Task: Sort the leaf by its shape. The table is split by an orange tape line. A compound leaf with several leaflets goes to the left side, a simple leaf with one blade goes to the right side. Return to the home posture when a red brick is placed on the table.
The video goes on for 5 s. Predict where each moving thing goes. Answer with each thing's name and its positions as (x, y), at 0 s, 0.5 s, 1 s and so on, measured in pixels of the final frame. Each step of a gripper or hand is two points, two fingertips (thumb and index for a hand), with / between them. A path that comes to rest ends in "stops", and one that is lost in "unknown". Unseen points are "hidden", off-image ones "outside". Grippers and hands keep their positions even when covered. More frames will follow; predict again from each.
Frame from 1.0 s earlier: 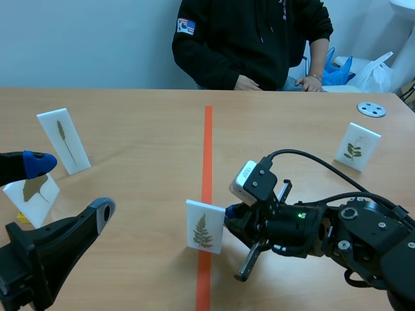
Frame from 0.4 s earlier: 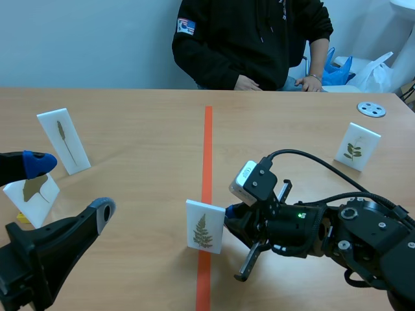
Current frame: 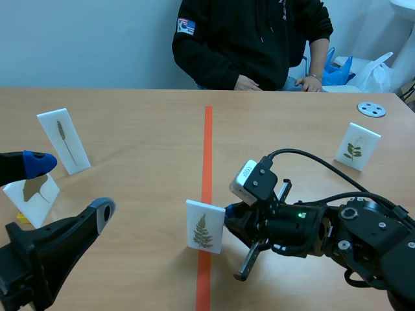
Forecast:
white card with fern leaf: (205, 227) (205, 227) (205, 227) (205, 227) (205, 227) (205, 227) (205, 227) (205, 227) (204, 228) (224, 219) (274, 197)
hand on the right: (295, 84)/(303, 92) (295, 84)/(303, 92) (295, 84)/(303, 92) (295, 84)/(303, 92) (298, 85)/(306, 92) (313, 87)/(322, 93) (318, 86)/(324, 89) (324, 88)/(331, 92) (322, 87)/(328, 91) (318, 86)/(324, 89) (317, 86)/(323, 88)
robot's right gripper: (221, 215)/(221, 215) (249, 208)/(249, 207) (325, 207)/(325, 207) (391, 204)/outside (358, 219)/(405, 176) (279, 237)/(313, 192) (213, 252)/(247, 208) (179, 264)/(214, 218) (197, 239)/(199, 235) (221, 193)/(223, 190) (327, 132)/(329, 131)

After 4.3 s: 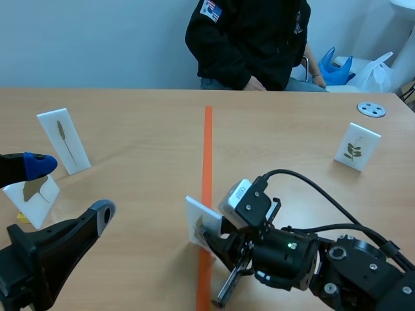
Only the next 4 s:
white card with fern leaf: (204, 227) (254, 205) (304, 183) (354, 161) (356, 167) (359, 172) stops
hand on the left: (265, 88)/(267, 93) (265, 88)/(267, 93) (265, 88)/(267, 93) (266, 88)/(268, 93) (271, 86)/(273, 92) (276, 85)/(278, 91) (270, 84)/(274, 91) (262, 85)/(266, 91) (258, 86)/(262, 91)
hand on the right: (318, 86)/(324, 89) (318, 86)/(323, 88) (317, 85)/(322, 87) (316, 85)/(322, 87) (321, 86)/(326, 84) (327, 88)/(331, 81) (341, 61)/(352, 65) (308, 71)/(314, 80) (289, 80)/(290, 91)
robot's right gripper: (203, 227)/(205, 224) (285, 152)/(287, 150) (343, 137)/(346, 136) (352, 164)/(355, 164) (345, 163)/(375, 165) (362, 131)/outside (336, 175)/(399, 149) (278, 210)/(337, 173) (277, 212)/(335, 175)

